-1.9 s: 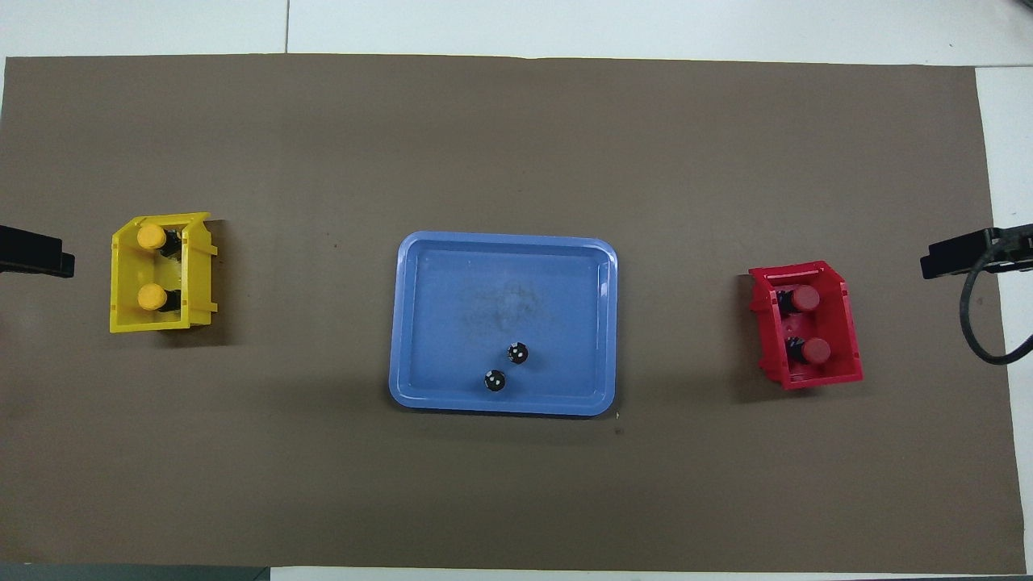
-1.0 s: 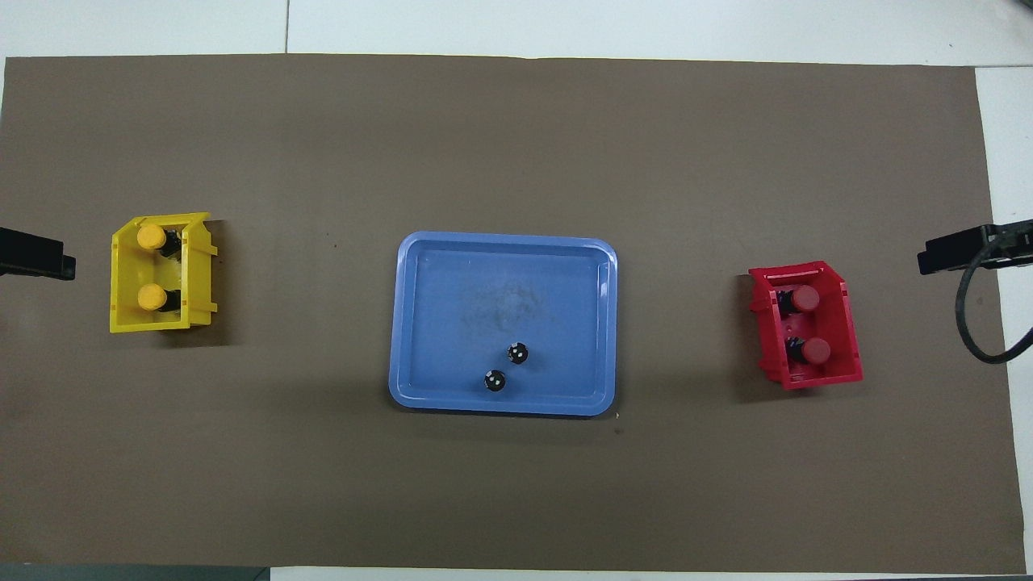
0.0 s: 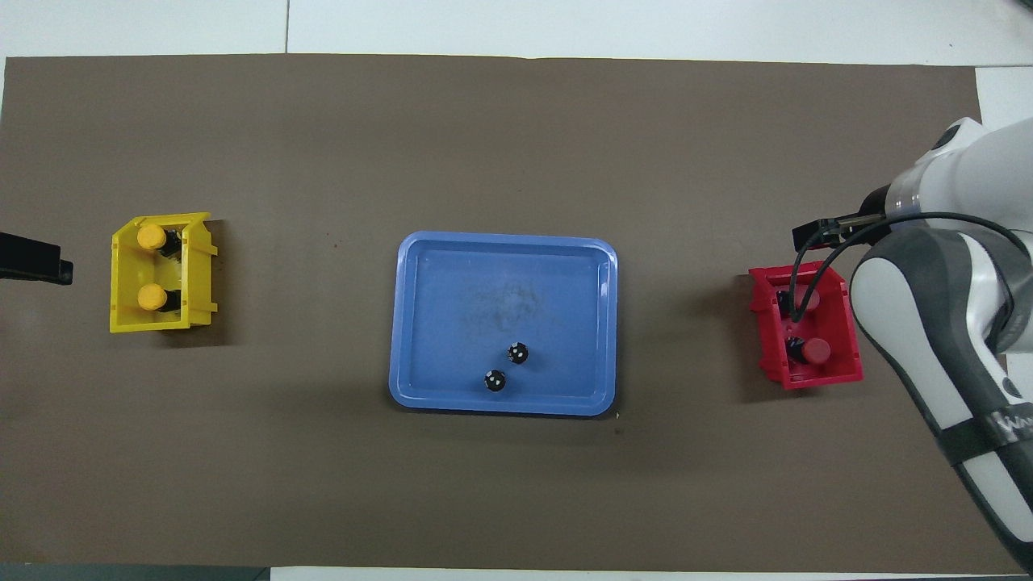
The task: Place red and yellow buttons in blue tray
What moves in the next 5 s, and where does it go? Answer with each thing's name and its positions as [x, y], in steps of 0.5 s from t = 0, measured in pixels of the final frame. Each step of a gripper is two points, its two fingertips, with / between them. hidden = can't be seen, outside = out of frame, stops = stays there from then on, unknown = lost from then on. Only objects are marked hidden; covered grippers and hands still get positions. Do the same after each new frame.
red button: [801, 300] [801, 300] [801, 300] [801, 300] [818, 272] [666, 242] hidden hidden [529, 289] stops
yellow button: [157, 239] [157, 239] [157, 239] [157, 239] [157, 239] [157, 239] [157, 239] [157, 239] [150, 239] [252, 222] [409, 269]
robot's left gripper: [62, 277]/outside [64, 297]/outside [65, 297]/outside [64, 297]/outside [39, 281]/outside [110, 226]/[50, 234] [162, 224]/[113, 231] [173, 237]/[130, 242] [158, 233]/[132, 236] [232, 202]/[202, 207] [442, 264]/[414, 268]
robot's right gripper: [848, 246]/[792, 252] [823, 275]/[778, 279] [824, 290]/[779, 294] [818, 298]/[782, 302] [834, 276]/[809, 279] [683, 235]/[655, 234] [557, 267]/[531, 265] [541, 289]/[516, 288] [566, 274]/[508, 269] [776, 233]/[697, 230] [898, 253]/[813, 255]

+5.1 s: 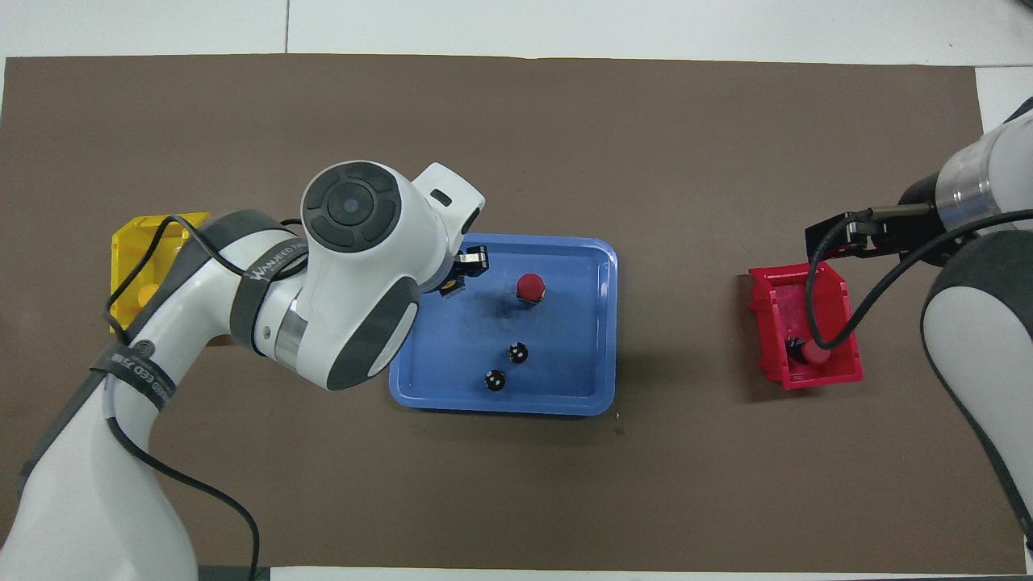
red button: [810, 350] [810, 350] [810, 350] [810, 350] [810, 350] [810, 350] [765, 324] [691, 281] [607, 274] [597, 282] [591, 286]
yellow button: [447, 282] [479, 290] stops
yellow button: hidden [157, 297] [157, 297] hidden [157, 297] [157, 297] [157, 297] [157, 297] [162, 282] [179, 260] [260, 256]
robot's left gripper: [460, 274]/[433, 278] [485, 282]/[460, 286] [494, 282]/[446, 290] [382, 255]/[314, 267] [140, 244]/[71, 251] [147, 270]/[100, 273] [165, 288]/[122, 290] [164, 293]/[138, 295] [128, 267]/[100, 269] [110, 245]/[79, 248] [267, 238]/[238, 244]
robot's right gripper: [904, 249]/[820, 250] [898, 267]/[822, 268] [875, 297]/[812, 303] [842, 325]/[795, 330] [834, 334]/[793, 339] [827, 341]/[792, 346] [827, 340]/[801, 344] [765, 263]/[734, 265] [598, 266]/[569, 264] [609, 274]/[582, 272] [601, 280]/[575, 278]

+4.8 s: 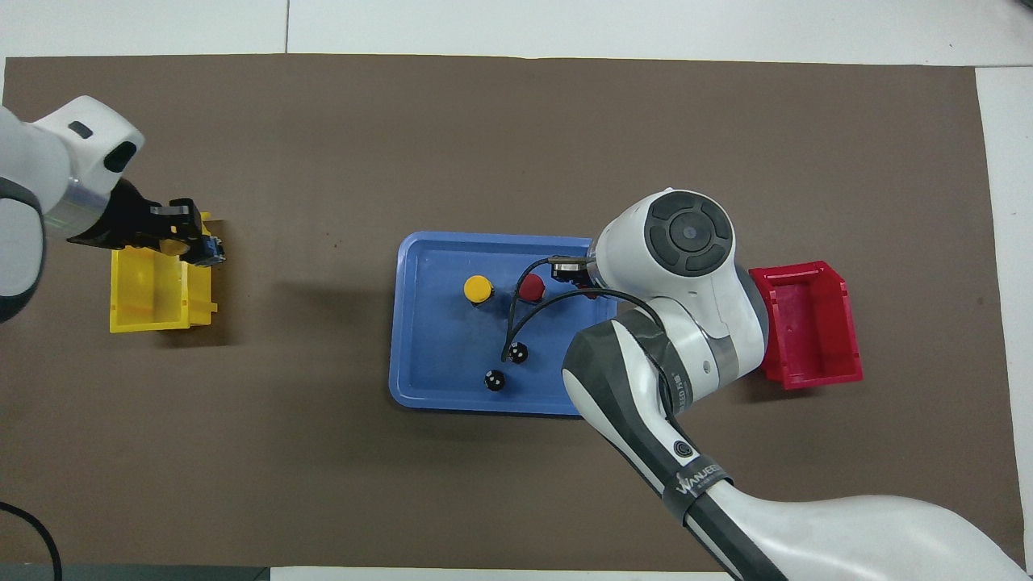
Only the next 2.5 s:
yellow button: [189, 249] [345, 265] [417, 293] [424, 297] stops
robot's left gripper: [186, 238]/[156, 242] [363, 253]/[335, 260] [421, 280]/[395, 286] [437, 286]/[399, 295] [341, 232]/[270, 246] [126, 243]/[45, 247]
robot's right gripper: [604, 277]/[577, 275] [593, 286]/[568, 284] [626, 275]/[568, 269] [814, 237]/[740, 221] [1005, 250]/[919, 244] [1031, 254]/[945, 253]

